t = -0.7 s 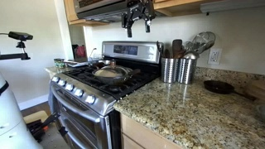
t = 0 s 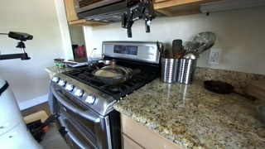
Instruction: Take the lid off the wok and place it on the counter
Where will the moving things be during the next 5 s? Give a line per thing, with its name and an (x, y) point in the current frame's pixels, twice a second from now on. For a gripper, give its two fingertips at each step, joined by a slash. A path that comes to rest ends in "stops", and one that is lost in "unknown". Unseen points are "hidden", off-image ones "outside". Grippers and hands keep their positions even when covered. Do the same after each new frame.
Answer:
steel lid with wooden knob: (112, 70) (112, 70) (112, 70) (112, 70) (112, 70) (112, 70) (112, 70) (112, 70) (112, 69) (113, 66) (114, 62)
gripper: (148, 33)/(132, 37) (139, 42)/(123, 44) (133, 47)/(118, 48) (132, 47)/(118, 48) (122, 53)/(110, 53) (120, 58)/(108, 58) (120, 65)/(109, 64) (118, 66)/(109, 66) (115, 66)/(110, 66) (115, 65)/(110, 65) (116, 58)/(110, 58)

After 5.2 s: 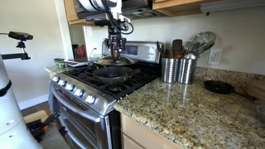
steel lid with wooden knob: (116, 60) (128, 60) (143, 61) (158, 68) (168, 77) (174, 86) (167, 91) (165, 95) (163, 99) (161, 102) (161, 102)
gripper: (119, 55)/(113, 55) (132, 55)/(126, 55) (146, 55)/(139, 56) (162, 60)/(155, 60) (175, 73)/(167, 72) (177, 79)/(169, 78) (170, 84)/(163, 82) (164, 91)/(157, 89) (164, 93)/(157, 92) (168, 93)/(157, 91) (170, 80)/(153, 79)

